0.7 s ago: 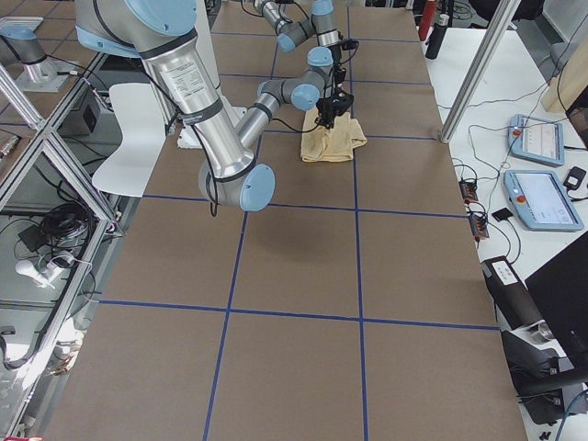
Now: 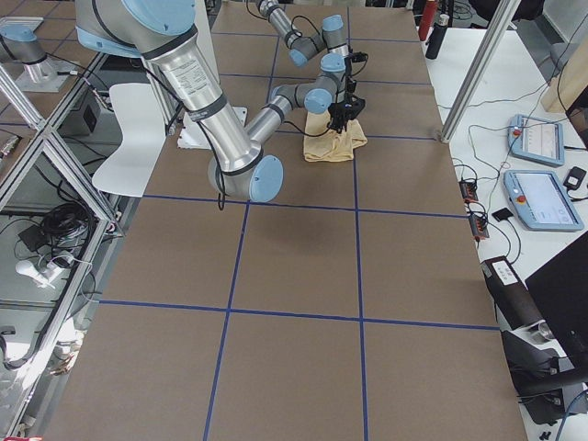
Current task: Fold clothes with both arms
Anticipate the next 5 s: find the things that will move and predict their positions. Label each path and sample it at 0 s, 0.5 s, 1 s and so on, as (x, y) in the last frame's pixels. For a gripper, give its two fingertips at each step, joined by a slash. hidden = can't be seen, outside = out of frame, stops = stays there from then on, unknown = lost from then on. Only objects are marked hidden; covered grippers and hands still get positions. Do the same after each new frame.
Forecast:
robot's left gripper: (350, 104)/(350, 104) (345, 102)/(349, 103) (337, 89)/(346, 89) (339, 80)/(347, 81) (338, 80)/(346, 81) (337, 80)/(345, 81) (338, 80)/(346, 81) (345, 67)/(351, 69) (352, 42)/(352, 47) (362, 9)/(359, 18) outside/(355, 5)
robot's right gripper: (340, 132)/(340, 133) (352, 131)/(345, 139) (347, 119)/(336, 134) (327, 122)/(321, 137) (338, 125)/(335, 138) (359, 125)/(357, 138) (365, 126)/(364, 140) (370, 125)/(370, 139) (372, 157)/(375, 175) (367, 214)/(376, 237) (361, 235)/(372, 262)

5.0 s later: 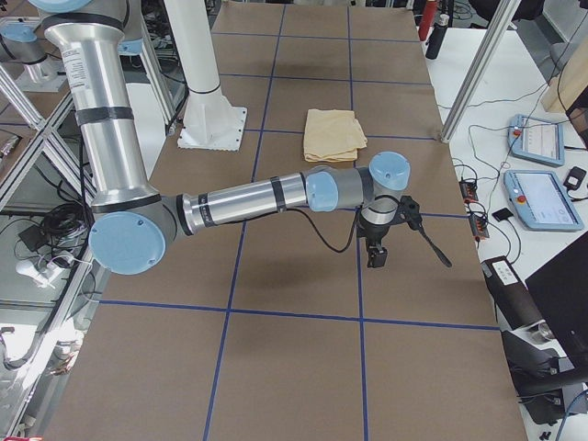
robot's left gripper: outside/(354, 5) outside/(350, 5) outside outside outside outside stops
robot's right gripper: (360, 238)/(370, 265) (346, 269)/(353, 298) (331, 284)/(336, 315) (326, 287)/(328, 319) (319, 291)/(319, 323) stops

